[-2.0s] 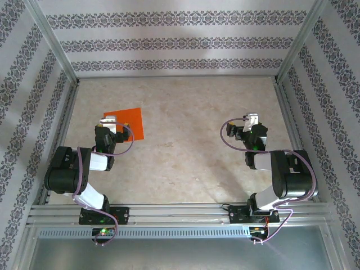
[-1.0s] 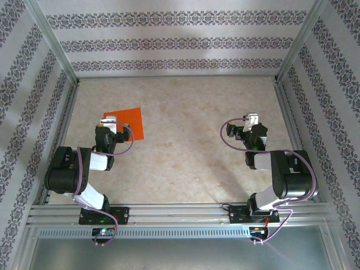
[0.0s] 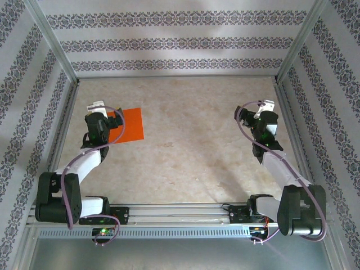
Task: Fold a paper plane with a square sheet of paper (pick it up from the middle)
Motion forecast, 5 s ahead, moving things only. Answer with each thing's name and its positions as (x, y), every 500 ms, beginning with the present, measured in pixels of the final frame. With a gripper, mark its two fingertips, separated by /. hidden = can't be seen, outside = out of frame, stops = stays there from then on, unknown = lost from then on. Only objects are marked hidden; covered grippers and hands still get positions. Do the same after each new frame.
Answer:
orange paper sheet: (123, 126) (123, 126) (124, 126) (141, 130) (177, 148) (177, 148) (177, 150) (176, 155) stops
robot's left gripper: (97, 113)/(117, 109) (114, 119)/(130, 111) (122, 130)/(136, 121) (140, 134)/(155, 126) (173, 152)/(189, 145) (152, 134)/(165, 122) (124, 134)/(136, 122) (123, 135)/(137, 124) (141, 143)/(157, 134) (167, 151)/(186, 149) (167, 153)/(185, 152)
robot's right gripper: (241, 107)/(260, 112) (228, 113)/(241, 122) (223, 118)/(236, 129) (222, 117)/(236, 127) (222, 119)/(236, 129) (188, 141)/(204, 145) (160, 138)/(173, 139) (156, 149)/(168, 149) (176, 128)/(190, 133) (206, 131)/(222, 139) (210, 131)/(227, 140)

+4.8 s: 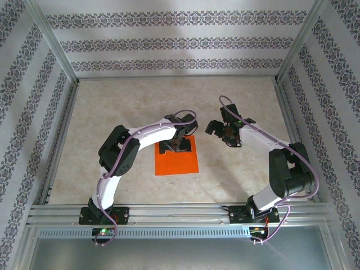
orange paper sheet: (176, 155) (176, 155) (176, 154) (177, 149) (179, 143) (179, 141) (178, 143) (176, 145) stops
robot's left gripper: (166, 153)/(184, 152) (168, 154)/(184, 153) (169, 154)/(183, 153) (175, 150)/(181, 148) (176, 132)/(180, 130) (172, 142)/(177, 140) (169, 142)/(173, 141) (170, 143)/(173, 142) (170, 145)/(173, 144) (169, 145)/(173, 144) (160, 150)/(171, 146)
robot's right gripper: (210, 131)/(227, 140) (211, 132)/(227, 141) (210, 132)/(227, 141) (211, 130)/(226, 140) (210, 126)/(223, 136) (198, 133)/(209, 141) (186, 139)/(191, 142) (182, 141)/(184, 142) (184, 141)/(186, 141) (183, 145)/(184, 146) (182, 145)/(184, 145)

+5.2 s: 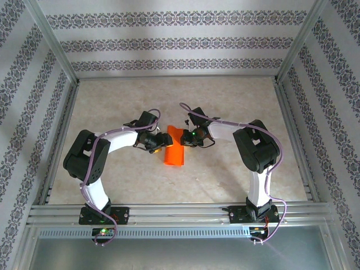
robot's right gripper: (182, 145)/(184, 145) (180, 142)/(185, 144) (193, 135)/(200, 139) (191, 133)/(201, 139) (191, 135)/(200, 140) (191, 135)/(200, 140) (191, 137)/(200, 142) (188, 137)/(196, 142) (180, 140)/(185, 143) (178, 142)/(182, 144) (179, 144)/(182, 146)

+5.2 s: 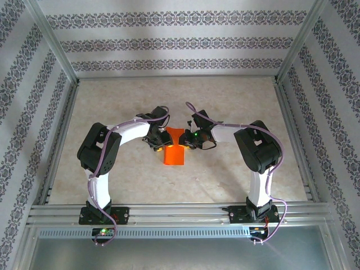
robot's left gripper: (163, 150)/(170, 147) (170, 139)/(176, 137) (176, 143)/(179, 142) (169, 148)/(172, 148) (157, 148)/(159, 148) (169, 154)/(171, 153) (157, 159)/(159, 159) (169, 154)/(171, 153) (162, 164)/(164, 164) (168, 154)/(169, 153) (164, 164)/(166, 164)

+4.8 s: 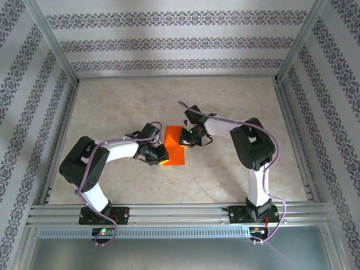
robot's left gripper: (167, 161)/(168, 160) (160, 168)/(162, 168) (171, 144)/(172, 143) (163, 145)/(165, 144) (171, 135)/(172, 135) (167, 139)/(168, 138) (163, 133)/(164, 133) (169, 133)/(170, 132) (157, 129)/(158, 128) (165, 138)/(166, 137) (168, 153)/(169, 153)

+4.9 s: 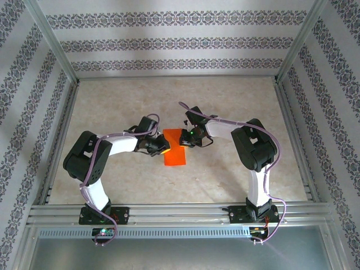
robot's left gripper: (169, 149)/(170, 149) (165, 162)/(166, 161) (165, 151)/(166, 151) (172, 146)/(173, 146) stops
robot's right gripper: (183, 147)/(184, 147) (183, 147)/(184, 147) (183, 145)/(186, 146) (192, 150)/(199, 153) (192, 148)/(197, 152) (188, 152)/(193, 156) (188, 153)/(193, 157) (188, 157)/(193, 160) (187, 158)/(191, 161) (185, 160)/(190, 163) (185, 157)/(188, 159)

